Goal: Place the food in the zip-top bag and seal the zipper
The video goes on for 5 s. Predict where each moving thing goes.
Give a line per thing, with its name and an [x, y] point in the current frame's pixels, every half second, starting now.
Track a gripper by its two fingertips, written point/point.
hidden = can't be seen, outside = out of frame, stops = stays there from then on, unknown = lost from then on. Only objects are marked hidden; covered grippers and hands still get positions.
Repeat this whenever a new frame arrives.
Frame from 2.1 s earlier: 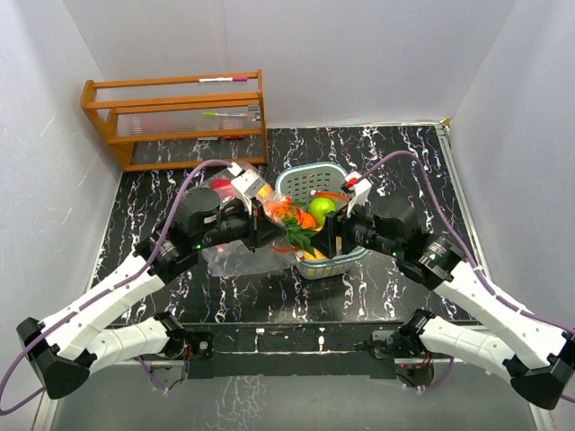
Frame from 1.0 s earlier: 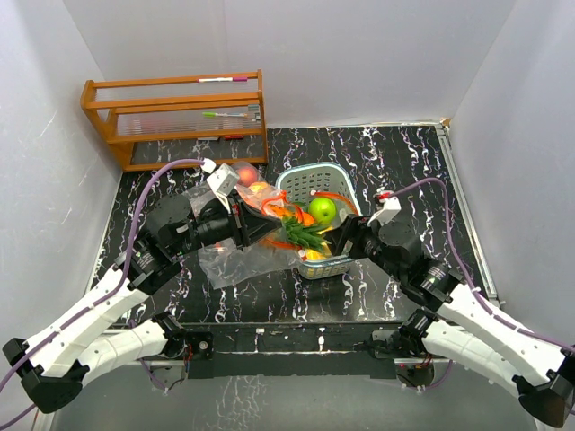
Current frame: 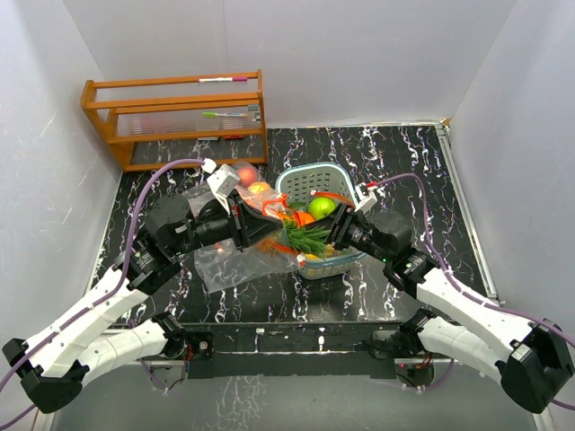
clear zip-top bag with orange zipper: [247, 242] [255, 226] [267, 200] [251, 206] [226, 211] [229, 214] [235, 217] [234, 219] [244, 221] [253, 225] [248, 228]
toy pineapple: [287, 231] [285, 222] [280, 205] [245, 216] [207, 226] [214, 230] [219, 234] [217, 237] [229, 238] [244, 239] [239, 243]
green apple: [322, 211] [322, 211] [322, 211] [322, 211] [322, 211] [322, 211] [322, 211] [320, 201] [309, 188] [282, 210] [267, 221]
robot's left gripper: [282, 223]/[283, 224] [283, 222]/[284, 223] [254, 211]/[255, 212] [228, 200]/[229, 201] [197, 198]/[199, 198] [210, 202]/[212, 202] [211, 203]/[213, 204] [209, 205]/[210, 206] [226, 214]/[227, 214] [244, 214]/[245, 214] [247, 214]/[249, 214]
robot's right gripper: [300, 227]/[309, 229] [293, 229]/[296, 229] [313, 195]/[314, 195] [312, 215]/[313, 215] [318, 209]/[338, 207] [310, 209]/[334, 208] [310, 210]/[338, 210] [317, 209]/[335, 211] [311, 182]/[333, 181] [281, 216]/[292, 203] [268, 225]/[290, 215]

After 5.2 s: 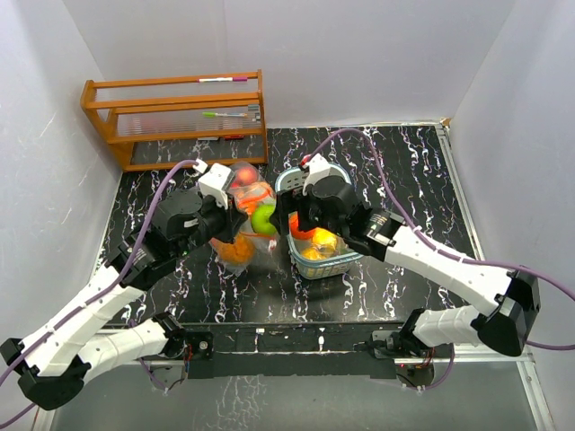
clear zip-top bag with orange zipper: [246, 229] [238, 223] [212, 227] [213, 224] [217, 224] [219, 227] stops
toy pineapple: [236, 244] [224, 234] [200, 245] [199, 241] [202, 240] [204, 243] [208, 246] stops
green apple: [265, 220] [253, 223] [224, 223] [226, 223] [230, 223] [232, 225] stops
orange fruit: [302, 225] [302, 225] [302, 225] [300, 230] [301, 230] [301, 229] [299, 235] [299, 239] [296, 240] stops
crumpled clear zip-top bag: [336, 224] [336, 224] [336, 224] [333, 227] [331, 226] [329, 224] [328, 225] [329, 230] [326, 229] [324, 226] [323, 225]
yellow lemon: [313, 256] [313, 256] [313, 256] [308, 257] [307, 258] [306, 259] [307, 259] [307, 260] [304, 261] stops
robot's left gripper: [246, 214]/[248, 215] [235, 215]/[236, 215] [190, 205]/[191, 206] [196, 211]/[197, 211] [196, 210]/[198, 211] [201, 211]/[202, 211] stops
robot's right gripper: [271, 217]/[301, 206] [293, 201]/[325, 192] [301, 210]/[335, 209] [291, 220]/[321, 220] [303, 220]/[305, 220] [308, 205]/[312, 205] [301, 214]/[326, 211] [290, 236]/[313, 232] [298, 226]/[300, 226] [306, 207]/[312, 206] [324, 201]/[354, 198]

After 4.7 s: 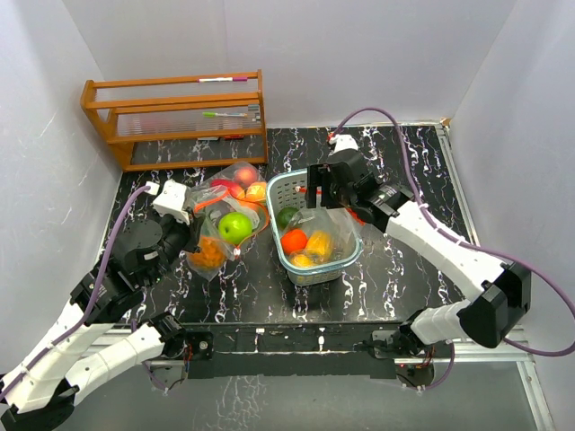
clear zip-top bag with orange zipper: [221, 229] [222, 229] [225, 230] [225, 230] [229, 231] [229, 231] [222, 229] [218, 229] [215, 230] [219, 232] [236, 238]
toy pineapple: [208, 246] [208, 246] [211, 248] [212, 248] [215, 248] [215, 248] [209, 246] [205, 246] [201, 248] [205, 249] [224, 254]
green apple: [234, 228] [235, 228] [238, 229] [239, 229] [242, 230] [242, 230] [236, 228] [232, 228] [228, 228] [233, 230] [251, 238]
orange fruit: [294, 242] [294, 242] [294, 241] [293, 240] [291, 239] [290, 239] [290, 239] [290, 240] [293, 238] [297, 217] [281, 205]
crumpled clear zip-top bag: [323, 225] [323, 225] [334, 214] [373, 174] [373, 200] [373, 222] [386, 240] [394, 236] stops
dark green lime: [288, 218] [288, 218] [291, 218] [298, 218] [299, 218] [299, 218] [299, 218] hidden hidden hidden [301, 220]
robot's left gripper: [203, 213]/[204, 214] [203, 214]/[205, 214] [205, 214]/[207, 214] [206, 214]/[208, 214] [211, 213]/[212, 214] [212, 214]/[213, 214] [203, 214]/[204, 214] [199, 214]/[200, 214] [196, 215]/[197, 216] [200, 216]/[201, 216] [224, 221]/[225, 222]
robot's right gripper: [307, 196]/[333, 193] [330, 208]/[354, 204] [340, 209]/[342, 209] [395, 156]/[398, 156] [408, 201]/[410, 202] [373, 199]/[391, 202] [300, 213]/[322, 210] [279, 235]/[299, 229] [280, 241]/[298, 237] [284, 210]/[303, 206] [263, 209]/[277, 197]

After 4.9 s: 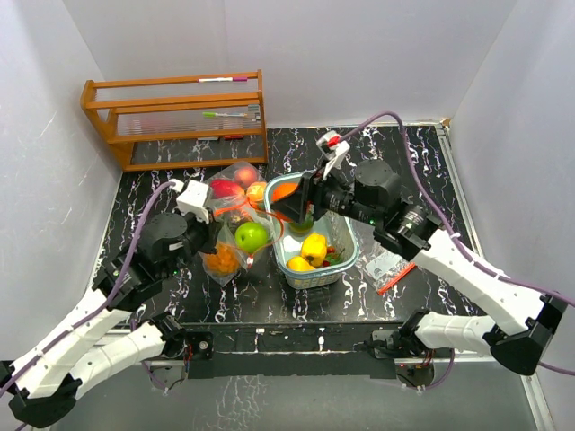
clear zip-top bag with orange zipper: [236, 238] [234, 241] [226, 252] [234, 240] [237, 239] [237, 241] [236, 242] [236, 243] [237, 243] [240, 241] [241, 240]
toy pineapple: [224, 254] [226, 256] [222, 269] [222, 254] [223, 252] [224, 253] [225, 254] [227, 257] [230, 258] [231, 257] [235, 255]
orange fruit: [287, 200] [251, 229] [249, 228] [267, 235] [274, 237] [275, 234] [276, 233] [260, 225] [243, 218] [233, 217] [232, 216]
robot's left gripper: [221, 220]/[223, 221] [228, 223]/[229, 223] [234, 227]/[235, 227] [230, 222]/[232, 222] [236, 219]/[237, 219] [241, 220]/[242, 220] [239, 220]/[240, 220] [238, 221]/[239, 221] [239, 224]/[240, 225] [237, 221]/[238, 222] [236, 221]/[237, 221]
robot's right gripper: [272, 204]/[286, 193] [237, 229]/[252, 218] [226, 226]/[250, 216] [241, 221]/[271, 208] [268, 238]/[297, 230] [283, 238]/[313, 235] [297, 234]/[327, 234] [286, 234]/[319, 233] [255, 225]/[286, 217] [273, 227]/[305, 221] [280, 225]/[285, 224]

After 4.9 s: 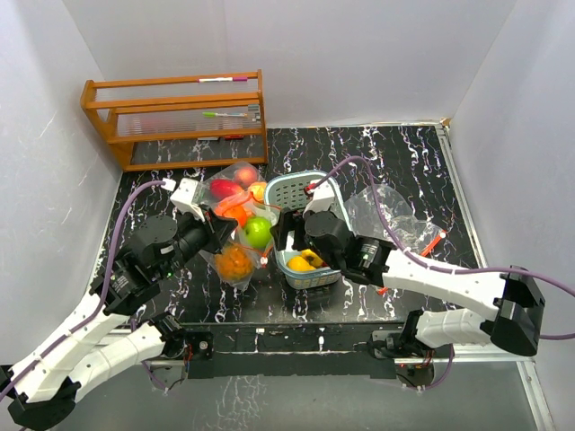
clear zip-top bag with orange zipper: [241, 241] [241, 238] [242, 236] [242, 230] [237, 222] [237, 203] [240, 194] [243, 191] [243, 194] [243, 196] [241, 204]
toy pineapple: [234, 256] [239, 253] [245, 249] [250, 245] [249, 235] [248, 218] [252, 204] [258, 205] [258, 211] [258, 215] [252, 224]
green apple: [258, 233] [256, 237] [255, 241] [256, 247] [251, 241] [248, 222] [255, 211] [251, 209] [247, 210] [246, 212] [244, 217]
orange fruit: [233, 216] [232, 216] [231, 216] [227, 217] [220, 211] [222, 186] [227, 176] [238, 169] [242, 171] [244, 173] [244, 183]
robot's left gripper: [236, 220]/[237, 220] [234, 218]/[236, 218] [219, 199]/[251, 214] [209, 234]/[234, 253] [234, 250]/[254, 267] [237, 243]/[258, 258] [238, 217]/[266, 225] [240, 210]/[246, 211] [219, 207]/[236, 211] [224, 201]/[242, 206] [239, 203]/[240, 203]
robot's right gripper: [272, 228]/[298, 222] [267, 222]/[268, 221] [268, 218]/[270, 218] [270, 205]/[272, 205] [252, 186]/[253, 187] [262, 171]/[263, 172] [263, 169]/[265, 170] [264, 162]/[265, 163] [264, 162]/[266, 163] [263, 162]/[265, 163] [265, 166]/[266, 167]

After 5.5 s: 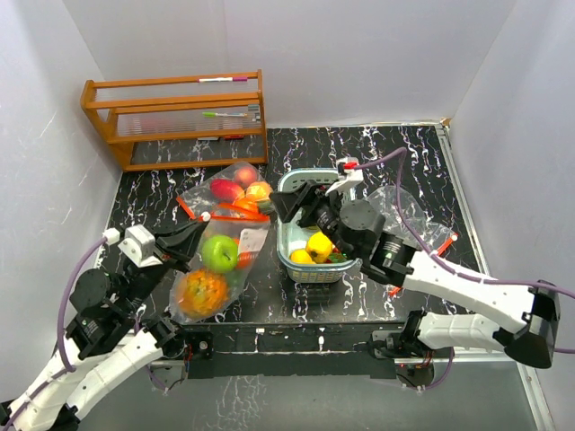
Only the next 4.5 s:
clear zip-top bag with orange zipper: [219, 264] [225, 260] [219, 294] [217, 286] [215, 277] [211, 275] [206, 280] [201, 284] [195, 271] [190, 257]
toy pineapple: [204, 286] [210, 276] [202, 313] [200, 302] [198, 291] [194, 291] [190, 299] [186, 307] [180, 293] [174, 277]
green apple: [219, 253] [234, 255] [231, 290] [228, 280] [224, 269] [220, 267] [215, 271] [210, 275] [204, 262] [198, 249]
orange fruit: [239, 254] [245, 238] [244, 273] [244, 264] [243, 255] [239, 256] [234, 265] [228, 274] [223, 262] [218, 250]
robot's left gripper: [207, 216]/[209, 217] [209, 245]/[210, 246] [203, 255]/[204, 256] [206, 251]/[207, 252] [206, 251]/[207, 252] [207, 250]/[208, 251] [199, 248]/[200, 249] [183, 242]/[184, 243] [167, 228]/[168, 229] [170, 209]/[171, 210]
robot's right gripper: [271, 193]/[293, 192] [244, 240]/[255, 201] [223, 255]/[215, 220] [212, 261]/[204, 235] [206, 256]/[200, 237] [200, 247]/[198, 243] [203, 244]/[202, 240] [228, 234]/[228, 231] [250, 240]/[250, 237] [256, 236]/[266, 216]

